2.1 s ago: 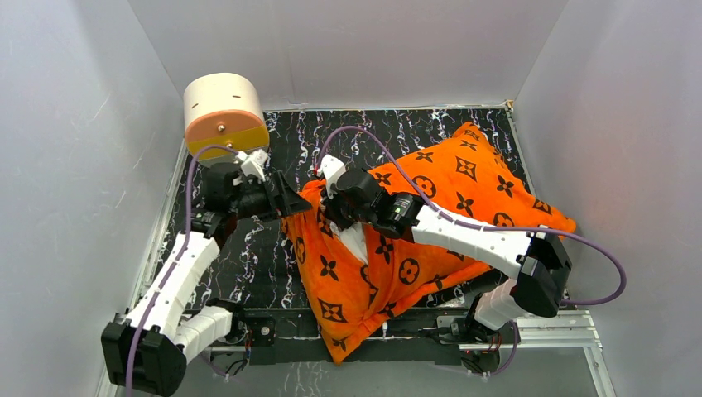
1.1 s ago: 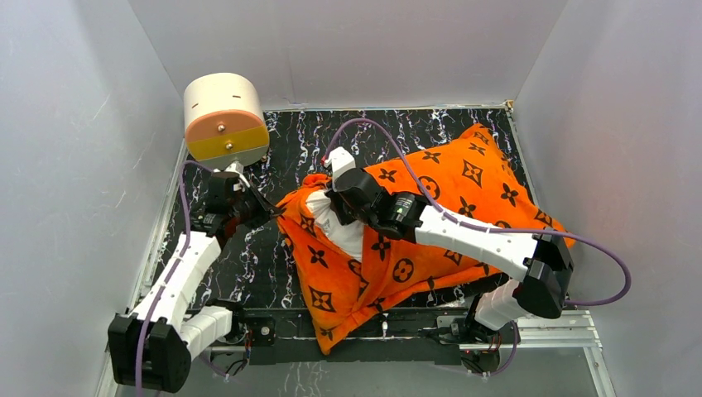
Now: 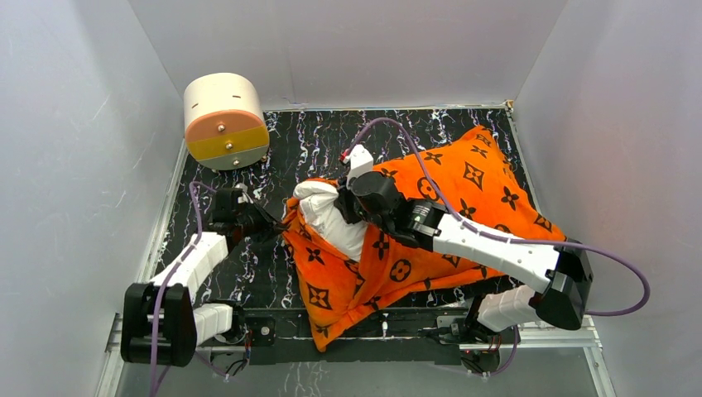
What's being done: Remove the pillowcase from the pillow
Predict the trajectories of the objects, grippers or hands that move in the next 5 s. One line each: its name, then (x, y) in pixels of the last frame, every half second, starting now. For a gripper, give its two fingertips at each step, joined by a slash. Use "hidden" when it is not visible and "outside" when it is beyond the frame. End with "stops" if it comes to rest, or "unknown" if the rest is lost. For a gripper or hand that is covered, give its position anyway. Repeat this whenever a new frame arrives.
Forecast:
orange patterned pillowcase: (418, 229) (417, 230) (417, 230) (418, 230) (419, 230) (420, 229) (421, 229) (407, 211) (402, 205) stops
white pillow: (418, 222) (415, 222) (415, 222) (415, 222) (415, 221) (416, 220) (416, 220) (400, 202) (395, 196) stops
robot's left gripper: (283, 228)/(284, 227) (255, 222)/(278, 206) (272, 237)/(291, 229) (290, 245)/(309, 242) (304, 247)/(325, 242) (319, 243)/(321, 243) (317, 241)/(318, 240) (309, 232)/(310, 232) (291, 233)/(320, 231) (273, 209)/(309, 203) (264, 193)/(297, 183)
robot's right gripper: (337, 199)/(340, 198) (339, 194)/(364, 184) (343, 232)/(364, 226) (363, 223)/(365, 223) (363, 221)/(363, 221) (360, 224)/(380, 223) (398, 239)/(424, 240) (380, 212)/(400, 214) (355, 218)/(372, 208) (318, 251)/(330, 235) (306, 238)/(319, 223)

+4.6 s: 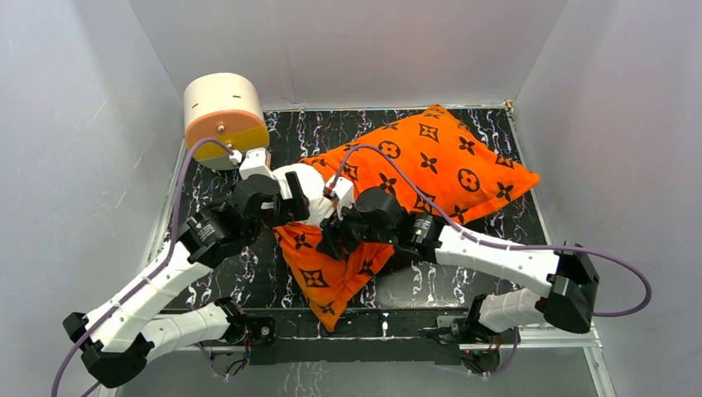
robot's left gripper: (272, 206)/(308, 199) (267, 193)/(299, 184) (279, 198)/(309, 190) (301, 199)/(302, 199) (298, 194)/(299, 193) (292, 195)/(294, 194) (281, 219)/(301, 211) (304, 219)/(305, 219) stops
robot's right gripper: (316, 247)/(328, 231) (307, 239)/(319, 224) (313, 247)/(314, 245) (310, 252)/(313, 247) (313, 272)/(313, 270) (313, 280)/(316, 271) (304, 281)/(311, 270) (303, 284)/(305, 279) (307, 306)/(309, 298) (292, 292)/(309, 274) (290, 273)/(291, 273)

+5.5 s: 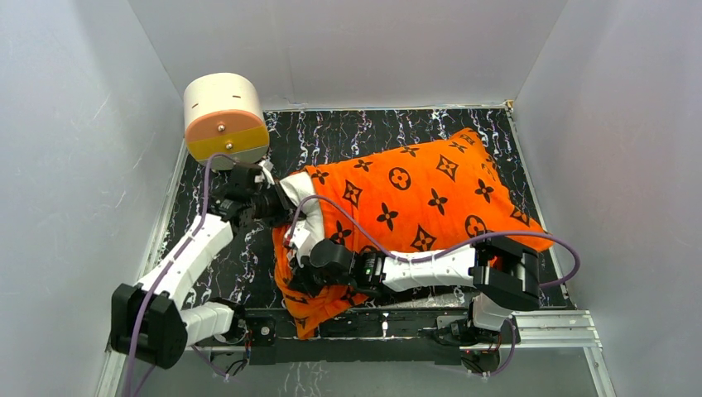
orange patterned pillowcase: (404, 222) (404, 222) (404, 222) (403, 222) (406, 213) (409, 205) stops
white pillow: (403, 214) (403, 214) (401, 214) (401, 214) (402, 206) (404, 198) (404, 198) (404, 198) (406, 198) stops
robot's left gripper: (303, 216)/(304, 214) (295, 209)/(297, 207) (288, 205)/(290, 203) (270, 211)/(289, 201) (270, 229)/(291, 220) (272, 242)/(290, 230) (277, 247)/(291, 232) (291, 247)/(293, 244) (297, 249)/(298, 248) (293, 236)/(294, 235) (291, 247)/(292, 246)
robot's right gripper: (288, 288)/(288, 288) (292, 293)/(292, 293) (293, 289)/(304, 275) (326, 261)/(349, 248) (336, 236)/(343, 234) (344, 214)/(347, 213) (295, 227)/(310, 217) (276, 194)/(301, 180) (294, 183)/(306, 176) (303, 159)/(303, 159) (312, 162)/(312, 161)

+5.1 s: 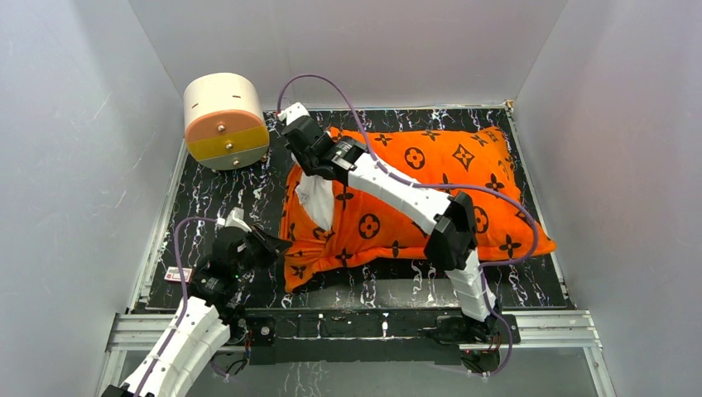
robot's left gripper: (291, 245)/(292, 244) (290, 247)/(291, 246) (283, 249)/(286, 246) (282, 234)/(299, 223) (291, 232)/(308, 220) (303, 232)/(304, 231) (300, 231)/(300, 231) (297, 241)/(298, 240) (297, 241)/(298, 240) (296, 235)/(297, 234) (296, 231)/(297, 230)
robot's right gripper: (311, 159)/(311, 159) (313, 160)/(313, 160) (315, 165)/(315, 165) (313, 169)/(313, 169) (312, 171)/(312, 171) (313, 171)/(313, 171) (316, 166)/(316, 166) (301, 197)/(318, 186) (300, 218)/(324, 205) (313, 189)/(313, 189) (321, 180)/(321, 180)

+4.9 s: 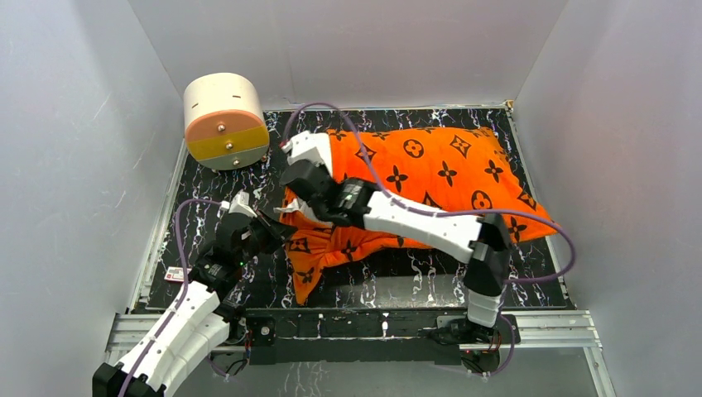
robot's left gripper: (296, 231)/(296, 230) (295, 240)/(298, 238) (294, 251)/(310, 242) (297, 232)/(314, 222) (305, 236)/(306, 235) (303, 239)/(305, 238) (303, 239)/(304, 238) (302, 232)/(303, 231) (294, 226)/(295, 225) (296, 246)/(296, 245) (293, 252)/(294, 251)
robot's right gripper: (315, 179)/(315, 179) (322, 191)/(322, 191) (320, 194)/(320, 194) (320, 198)/(320, 198) (307, 209)/(319, 205) (305, 215)/(326, 209) (314, 213)/(322, 211) (310, 195)/(310, 195) (307, 178)/(307, 178) (314, 197)/(314, 197) (310, 188)/(310, 188)

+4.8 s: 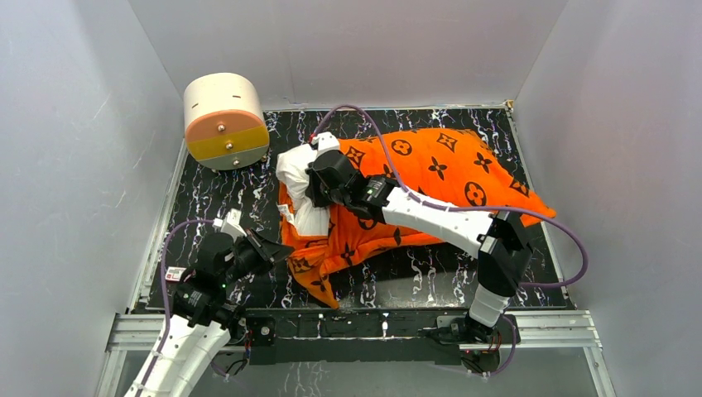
orange patterned pillowcase: (411, 200) (414, 195) (420, 197) (427, 198) (431, 196) (432, 194) (433, 194) (435, 195) (437, 194) (440, 188) (444, 180)
white pillow: (405, 192) (409, 190) (413, 193) (418, 194) (420, 193) (420, 193) (420, 193) (418, 192) (417, 190) (418, 184) (419, 173)
robot's left gripper: (293, 252)/(294, 251) (303, 249)/(304, 248) (318, 261)/(319, 260) (288, 254)/(304, 240) (304, 253)/(326, 246) (323, 252)/(339, 251) (326, 246)/(328, 246) (311, 226)/(313, 226) (314, 226)/(316, 225) (312, 196)/(314, 196) (320, 180)/(322, 179)
robot's right gripper: (310, 188)/(310, 188) (318, 179)/(318, 179) (324, 182)/(324, 182) (333, 200)/(337, 199) (327, 222)/(348, 212) (365, 264)/(386, 259) (361, 257)/(367, 258) (371, 250)/(379, 251) (336, 259)/(357, 258) (367, 234)/(368, 235) (342, 236)/(366, 234)

